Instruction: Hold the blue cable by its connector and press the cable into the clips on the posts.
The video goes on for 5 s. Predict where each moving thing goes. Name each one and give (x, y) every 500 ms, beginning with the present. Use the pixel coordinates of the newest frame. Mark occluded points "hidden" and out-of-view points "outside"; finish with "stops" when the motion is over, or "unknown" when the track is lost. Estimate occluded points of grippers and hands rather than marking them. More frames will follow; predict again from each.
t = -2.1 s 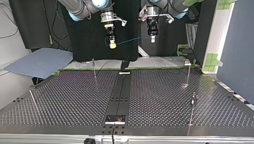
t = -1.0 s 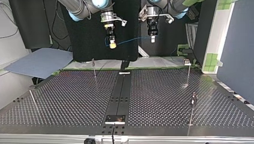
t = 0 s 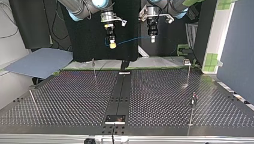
blue cable: (134, 39) (134, 39) (134, 39) (134, 38) (135, 37) (136, 35) (135, 37) (135, 39) (135, 43) (137, 52) (140, 60)
robot's left gripper: (153, 41) (153, 41) (153, 41) (153, 41) (152, 38) (152, 38) (152, 38) (150, 39) (152, 41) (151, 50) (157, 60)
robot's right gripper: (114, 46) (114, 46) (114, 46) (114, 46) (116, 43) (117, 41) (117, 41) (115, 43) (117, 54) (119, 65) (119, 70)

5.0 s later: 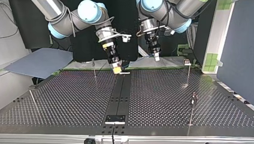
blue cable: (140, 60) (147, 60) (154, 64) (160, 72) (167, 78) (172, 80) (169, 86) (171, 87) (175, 84) (173, 88) (171, 90)
robot's left gripper: (157, 60) (170, 61) (184, 67) (195, 76) (202, 89) (208, 94) (204, 96) (207, 98) (212, 98) (209, 98) (210, 102)
robot's right gripper: (119, 70) (123, 68) (128, 74) (134, 81) (138, 83) (141, 87) (139, 92) (138, 93) (142, 92) (140, 93) (135, 95)

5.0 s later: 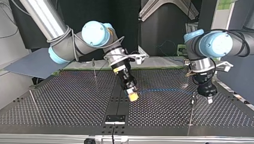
blue cable: (171, 90) (167, 97) (169, 98) (170, 99) (171, 100) stops
robot's left gripper: (210, 102) (210, 109) (214, 113) (214, 115) (212, 113) (211, 108) (203, 97) (200, 87) (201, 87) (200, 88) (198, 88)
robot's right gripper: (135, 95) (129, 100) (131, 104) (130, 111) (129, 110) (128, 109) stops

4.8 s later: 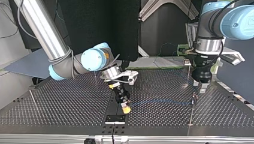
robot's left gripper: (199, 88) (198, 88) (197, 88) (189, 90) (180, 92) (176, 101) (174, 106) (177, 108) (176, 107) (177, 109) (175, 109)

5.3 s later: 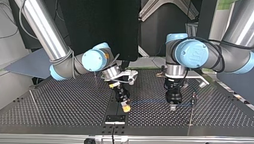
blue cable: (171, 103) (171, 98) (170, 88) (171, 83) (170, 82) (169, 82) (167, 79) (167, 74) (168, 70) (168, 66) (166, 63)
robot's left gripper: (173, 109) (169, 102) (161, 89) (152, 78) (147, 74) (143, 68) (138, 63) (134, 58) (133, 51) (127, 47) (120, 42)
robot's right gripper: (128, 106) (128, 102) (124, 95) (122, 88) (119, 78) (116, 65) (111, 54) (108, 42) (106, 42) (98, 45) (91, 47)

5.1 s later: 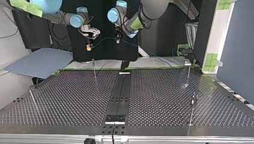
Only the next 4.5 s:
blue cable: (165, 62) (164, 62) (160, 57) (159, 56) (158, 57) (158, 59) (157, 61) (156, 64) (155, 65) (155, 66)
robot's left gripper: (118, 43) (116, 46) (112, 50) (109, 50) (108, 54) (105, 59) (105, 59) (104, 59) (103, 61) (103, 62)
robot's right gripper: (91, 48) (88, 52) (85, 52) (84, 53) (81, 58) (77, 60) (75, 60) (74, 61) (72, 62) (71, 64)

